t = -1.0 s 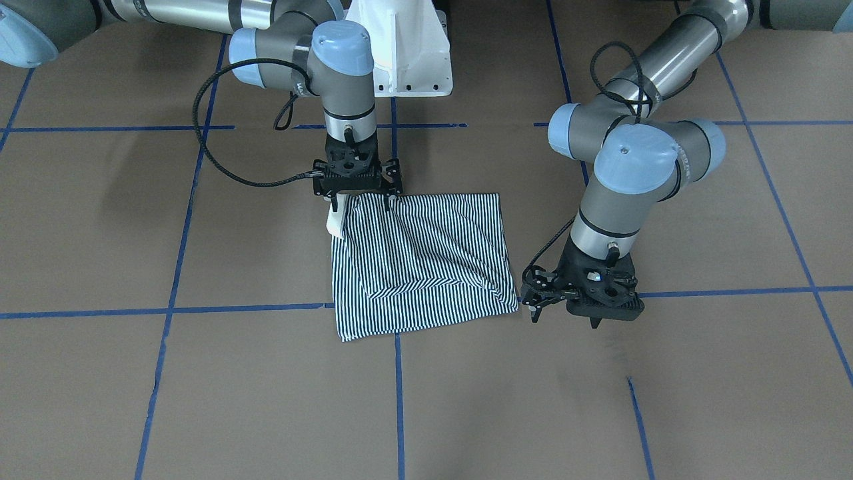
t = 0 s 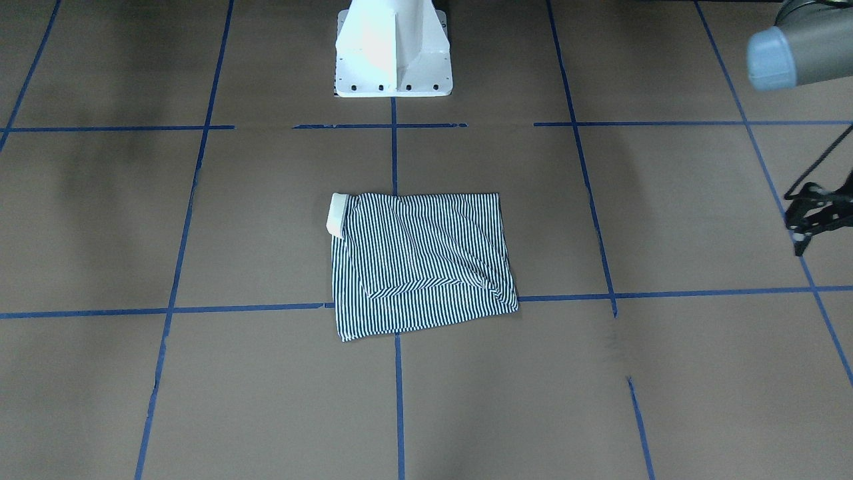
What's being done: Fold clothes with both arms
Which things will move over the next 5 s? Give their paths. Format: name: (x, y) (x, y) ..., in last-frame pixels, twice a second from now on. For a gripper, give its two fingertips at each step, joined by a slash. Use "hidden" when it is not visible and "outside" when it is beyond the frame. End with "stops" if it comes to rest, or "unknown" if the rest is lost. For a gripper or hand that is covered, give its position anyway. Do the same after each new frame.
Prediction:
robot's left gripper: outside/(803, 252) outside outside outside outside outside outside stops

